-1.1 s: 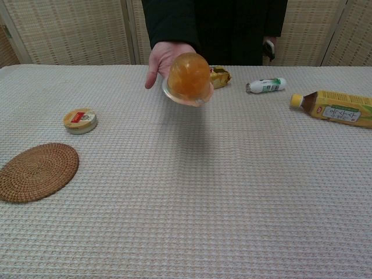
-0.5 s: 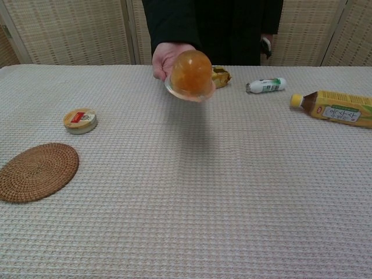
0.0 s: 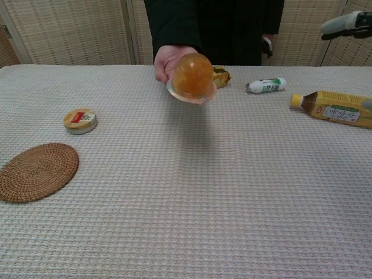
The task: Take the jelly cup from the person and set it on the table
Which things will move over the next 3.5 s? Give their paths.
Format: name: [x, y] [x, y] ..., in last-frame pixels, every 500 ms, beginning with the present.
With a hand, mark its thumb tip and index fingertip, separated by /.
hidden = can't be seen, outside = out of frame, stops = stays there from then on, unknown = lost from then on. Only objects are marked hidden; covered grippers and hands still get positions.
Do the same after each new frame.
orange jelly cup: [192, 79] [188, 81] [185, 81] [187, 75] [224, 81] [269, 105] [267, 141] [264, 137]
robot hand: [363, 104]/[321, 29] [233, 96]/[195, 37] [197, 100]/[165, 51] [191, 88]/[167, 52] [227, 91]/[205, 64] [273, 114]/[251, 90] [277, 143]/[256, 116] [302, 116]/[275, 73]
human hand on the left: [164, 81]/[183, 98] [162, 84]/[179, 98] [160, 84]/[176, 98] stops

